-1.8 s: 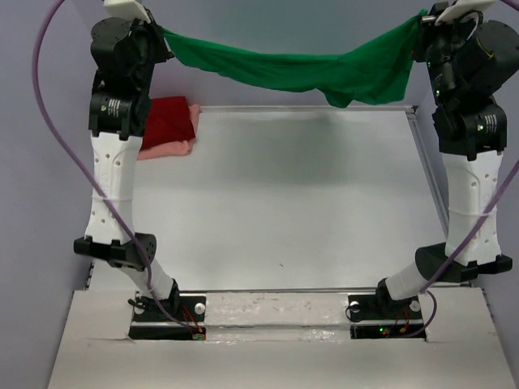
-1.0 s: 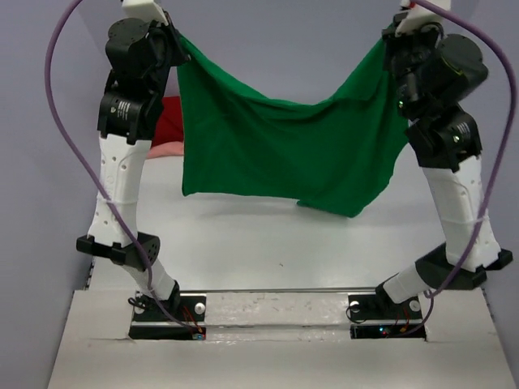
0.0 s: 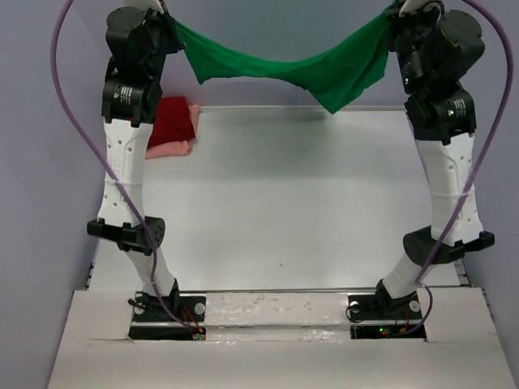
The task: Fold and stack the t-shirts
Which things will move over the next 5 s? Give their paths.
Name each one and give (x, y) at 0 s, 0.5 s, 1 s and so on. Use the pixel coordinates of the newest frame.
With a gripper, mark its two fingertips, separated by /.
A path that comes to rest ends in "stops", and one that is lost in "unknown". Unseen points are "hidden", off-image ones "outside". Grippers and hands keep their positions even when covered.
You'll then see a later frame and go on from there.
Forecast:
green t-shirt: (308, 63) (294, 142) (268, 132) (268, 114) (278, 105) (255, 137) (274, 174) (287, 127) (300, 86) (286, 126) (292, 98)
robot's left gripper: (171, 19)/(171, 19) (194, 110)/(194, 110) (179, 23)/(179, 23) (182, 46)/(182, 46) (178, 31)/(178, 31) (151, 47)/(151, 47) (150, 42)/(150, 42) (176, 43)/(176, 43) (148, 23)/(148, 23) (84, 35)/(84, 35) (181, 15)/(181, 15)
robot's right gripper: (394, 2)/(394, 2) (352, 92)/(352, 92) (362, 30)/(362, 30) (361, 34)/(361, 34) (380, 20)/(380, 20) (363, 55)/(363, 55) (426, 11)/(426, 11) (388, 27)/(388, 27) (407, 13)/(407, 13) (507, 44)/(507, 44) (370, 2)/(370, 2)

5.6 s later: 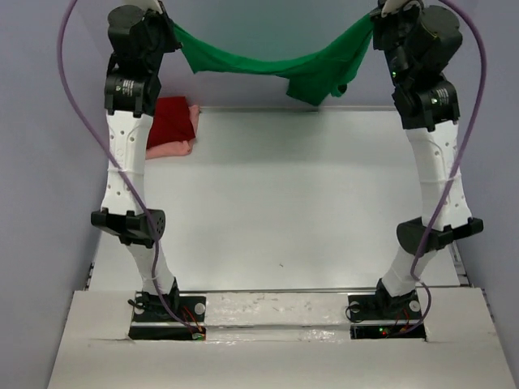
green t-shirt: (298, 63) (276, 130) (288, 169) (284, 189) (284, 194) (283, 190) (282, 186) (283, 189) stops
robot's left gripper: (169, 21)/(169, 21) (185, 120)/(185, 120) (190, 151)/(190, 151) (190, 179)/(190, 179) (181, 202)/(181, 202) (177, 208)/(177, 208) (177, 214)/(177, 214) (180, 216)/(180, 216) (187, 209)/(187, 209) (190, 205)/(190, 205) (192, 198)/(192, 198)
robot's right gripper: (385, 3)/(385, 3) (357, 116)/(357, 116) (363, 152)/(363, 152) (355, 198)/(355, 198) (361, 226)/(361, 226) (374, 211)/(374, 211) (386, 196)/(386, 196) (381, 198)/(381, 198) (372, 190)/(372, 190) (367, 180)/(367, 180) (360, 182)/(360, 182)

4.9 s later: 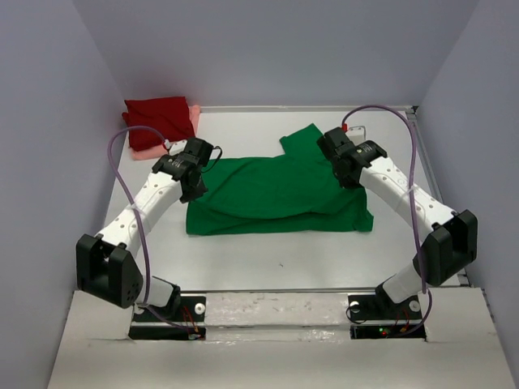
robot's left gripper: (192, 197)/(192, 197) (192, 197)/(192, 197) (185, 193)/(185, 193) (187, 192)/(187, 192) (187, 193)/(187, 193) (188, 197)/(188, 197) (184, 199)/(191, 197) (178, 194)/(190, 189) (192, 188)/(198, 186) (215, 202)/(215, 202) (225, 198)/(225, 198)
robot's right gripper: (360, 182)/(360, 182) (360, 178)/(360, 178) (366, 176)/(366, 176) (363, 176)/(363, 176) (364, 174)/(364, 174) (361, 176)/(361, 176) (359, 172)/(363, 172) (360, 167)/(363, 166) (358, 170)/(358, 170) stops

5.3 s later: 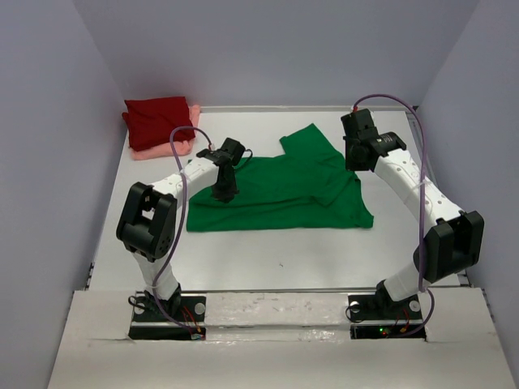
robot's left gripper: (227, 201)/(227, 201) (227, 206)/(227, 206) (227, 212)/(227, 212) (231, 203)/(231, 203) (225, 201)/(225, 201) (219, 199)/(219, 199) (206, 208)/(206, 208) (198, 208)/(198, 208) (195, 174)/(195, 174) stops
robot's right gripper: (358, 165)/(358, 165) (358, 165)/(358, 165) (358, 165)/(358, 165) (359, 168)/(359, 168) (350, 173)/(350, 173) (351, 172)/(351, 172) (349, 170)/(349, 170) (345, 155)/(349, 154) (345, 175)/(345, 175) (321, 191)/(331, 191) (323, 202)/(329, 202)

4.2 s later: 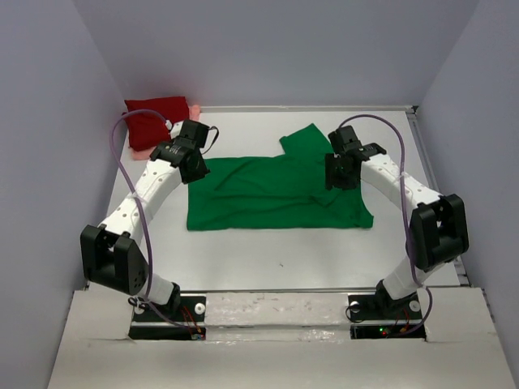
robot's left gripper: (196, 177)/(196, 177) (197, 175)/(197, 175) (197, 175)/(197, 175) (198, 175)/(198, 175) (200, 175)/(200, 175) (201, 176)/(201, 176) (200, 175)/(200, 175) (192, 143)/(192, 143) (187, 150)/(187, 150) (205, 149)/(205, 149) (218, 173)/(218, 173)
robot's right gripper: (330, 188)/(342, 188) (318, 198)/(324, 197) (325, 203)/(331, 203) (324, 206)/(329, 205) (325, 203)/(325, 203) (318, 180)/(318, 180) (304, 181)/(316, 179) (325, 110)/(338, 110) (347, 114)/(355, 113) (347, 158)/(347, 158) (334, 178)/(334, 178)

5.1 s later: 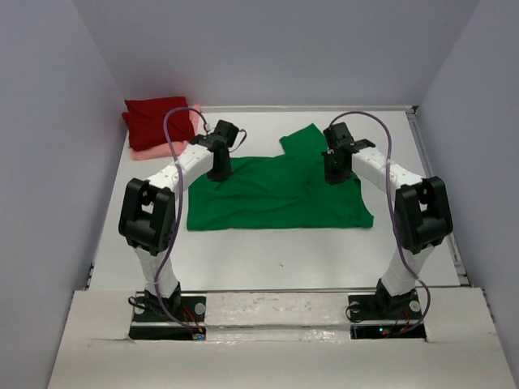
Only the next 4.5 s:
green t-shirt: (284, 189) (284, 189) (284, 189) (284, 189) (287, 203) (287, 207) stops
robot's left gripper: (219, 180)/(219, 180) (219, 199)/(219, 199) (225, 208)/(225, 208) (230, 211)/(230, 211) (228, 223)/(228, 223) (223, 242)/(223, 242) (226, 221)/(226, 221) (235, 227)/(235, 227) stops
robot's right gripper: (333, 182)/(333, 182) (337, 190)/(337, 190) (334, 197)/(334, 197) (330, 201)/(330, 201) (335, 220)/(335, 220) (335, 235)/(335, 235) (325, 218)/(325, 218) (323, 222)/(323, 222) (315, 215)/(315, 215) (318, 226)/(318, 226)

